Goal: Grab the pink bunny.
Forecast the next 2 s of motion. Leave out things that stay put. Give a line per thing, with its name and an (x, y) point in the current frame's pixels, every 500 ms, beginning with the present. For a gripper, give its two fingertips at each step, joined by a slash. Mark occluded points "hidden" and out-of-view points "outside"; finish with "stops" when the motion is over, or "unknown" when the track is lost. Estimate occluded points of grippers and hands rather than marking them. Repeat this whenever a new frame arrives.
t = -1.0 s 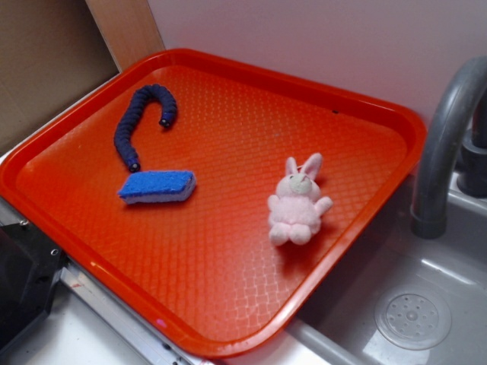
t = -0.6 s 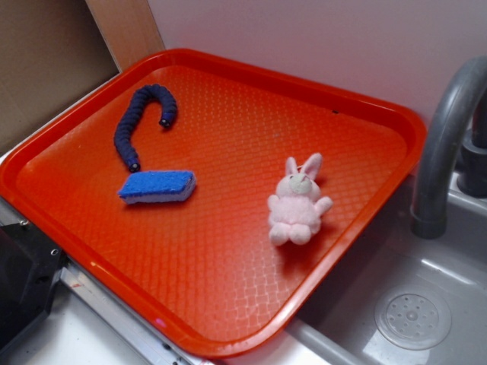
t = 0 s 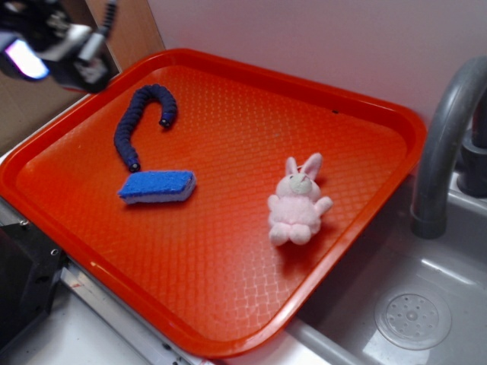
robot's right gripper: (51, 64)/(99, 68) (185, 114)/(234, 108) (253, 147)/(305, 155) (288, 186)/(339, 205) (297, 190)/(342, 211)

